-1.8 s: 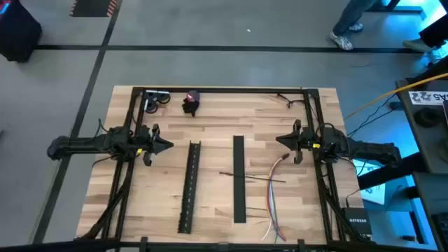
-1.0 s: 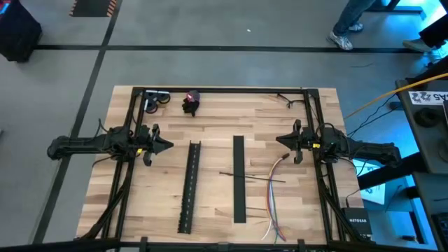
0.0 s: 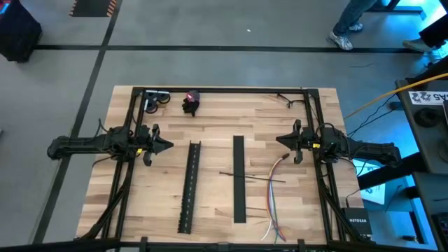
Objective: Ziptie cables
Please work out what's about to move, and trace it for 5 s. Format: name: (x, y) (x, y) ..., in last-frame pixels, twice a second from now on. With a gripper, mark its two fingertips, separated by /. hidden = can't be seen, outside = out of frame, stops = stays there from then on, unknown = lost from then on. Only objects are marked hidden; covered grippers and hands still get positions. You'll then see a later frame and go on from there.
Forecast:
robot's left gripper: (174, 146)/(174, 146) (174, 146)/(174, 146) (174, 146)/(174, 146) (174, 146)/(174, 146) (174, 146)/(174, 146) (168, 132)/(168, 132) (185, 126)/(185, 126) (215, 147)/(215, 147) (214, 157)/(214, 157) (210, 152)/(210, 152) (210, 152)/(210, 152)
robot's right gripper: (276, 139)/(276, 138) (276, 139)/(276, 138) (276, 139)/(276, 138) (276, 139)/(276, 138) (276, 139)/(276, 138) (276, 139)/(276, 138) (283, 130)/(282, 129) (283, 130)/(282, 130) (266, 161)/(265, 156) (256, 177)/(255, 171) (250, 180)/(251, 174)

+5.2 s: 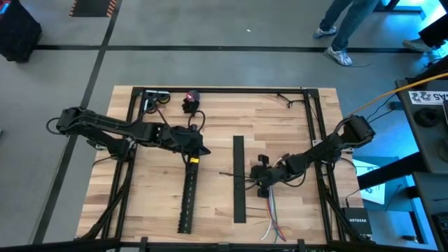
black zip tie: (253, 177) (255, 175) (258, 126) (252, 105) (247, 100) (244, 101) (238, 106) (223, 118) (208, 119) (204, 150) (204, 150)
robot's left gripper: (210, 153)/(210, 153) (211, 144)/(211, 144) (211, 116)/(212, 117) (227, 99)/(230, 101) (228, 90)/(231, 91) (226, 86)/(229, 86) (229, 87)/(229, 87) (227, 96)/(227, 96) (226, 98)/(226, 98) (223, 109)/(223, 109) (215, 149)/(214, 155)
robot's right gripper: (251, 179)/(251, 177) (255, 166)/(255, 166) (256, 119)/(256, 119) (252, 100)/(252, 100) (250, 101)/(250, 101) (248, 102)/(248, 102) (244, 103)/(244, 103) (254, 122)/(255, 116) (254, 130)/(254, 122) (243, 135)/(243, 128) (252, 144)/(252, 137)

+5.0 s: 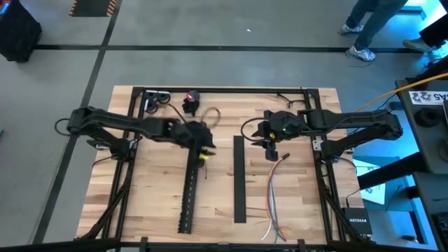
black zip tie: (204, 150) (204, 150) (204, 150) (204, 150) (204, 153) (206, 151) (213, 134) (220, 116) (221, 110) (218, 107) (217, 109)
robot's left gripper: (215, 149)/(214, 155) (212, 165)/(209, 170) (203, 167)/(200, 172) (209, 170)/(205, 175) (206, 177)/(206, 177) (213, 172)/(213, 172) (233, 142)/(233, 142) (242, 114)/(242, 114) (241, 97)/(241, 97) (226, 83)/(226, 83) (226, 85)/(226, 85)
robot's right gripper: (252, 144)/(252, 137) (257, 148)/(257, 142) (257, 152)/(257, 145) (257, 152)/(257, 145) (257, 152)/(257, 145) (257, 151)/(257, 144) (262, 139)/(262, 132) (257, 129)/(258, 122) (237, 126)/(237, 119) (220, 127)/(219, 123) (216, 126)/(214, 124)

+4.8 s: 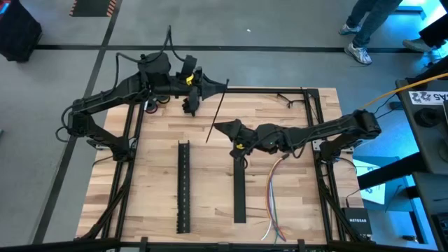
black zip tie: (218, 111) (216, 106) (219, 110) (219, 114) (218, 117) (224, 107) (228, 97) (230, 93) stops
robot's left gripper: (226, 87)/(226, 87) (225, 82)/(225, 82) (229, 87)/(229, 87) (230, 90)/(230, 90) (230, 92)/(230, 92) (228, 88)/(228, 88) (228, 77)/(228, 77) stops
robot's right gripper: (216, 126)/(214, 124) (215, 126)/(214, 124) (212, 129)/(210, 127) (211, 130)/(210, 128) (208, 137)/(208, 137) (221, 126)/(221, 126) (234, 108)/(234, 108) (234, 103)/(234, 103) stops

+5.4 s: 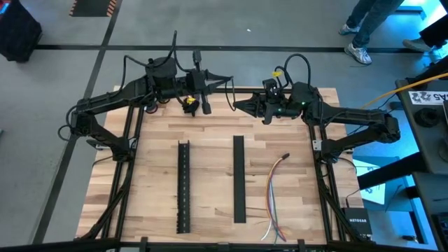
black zip tie: (230, 94) (230, 96) (230, 97) (230, 96) (230, 96) (233, 101) (238, 102) (239, 97) (239, 93) (239, 90) (239, 87)
robot's left gripper: (229, 78)/(229, 78) (229, 80)/(229, 80) (230, 86)/(230, 86) (234, 94)/(234, 94) (231, 84)/(231, 84) (237, 96)/(237, 96) (239, 97)/(239, 97) (235, 101)/(235, 101) (231, 103)/(231, 103) stops
robot's right gripper: (234, 103)/(234, 103) (234, 104)/(234, 104) (234, 102)/(234, 102) (234, 97)/(234, 97) (240, 105)/(239, 102) (245, 90)/(243, 86) (242, 93)/(240, 91) (248, 78)/(248, 78) (263, 62)/(263, 62) (271, 85)/(273, 79) (260, 124)/(261, 118)

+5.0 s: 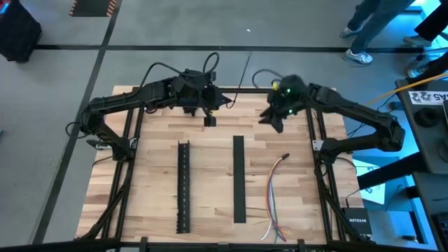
black zip tie: (239, 87) (239, 87) (238, 88) (238, 89) (239, 90) (234, 80) (252, 100) (256, 103) stops
multicoloured cable bundle: (273, 198) (273, 198) (273, 198) (273, 198) (273, 195) (267, 168) (265, 141) stops
robot's left gripper: (230, 102)/(230, 102) (229, 101)/(229, 101) (229, 103)/(229, 103) (227, 106)/(227, 106) (227, 106)/(227, 106) (229, 98)/(229, 98) (246, 112)/(246, 112) (251, 114)/(251, 114) (250, 112)/(250, 112) stops
robot's right gripper: (260, 124)/(261, 118) (280, 153)/(283, 149) (275, 162)/(281, 162) (276, 160)/(281, 161) (273, 154)/(273, 154) (255, 137)/(255, 137) (256, 116)/(256, 116) (257, 120)/(257, 120) stops

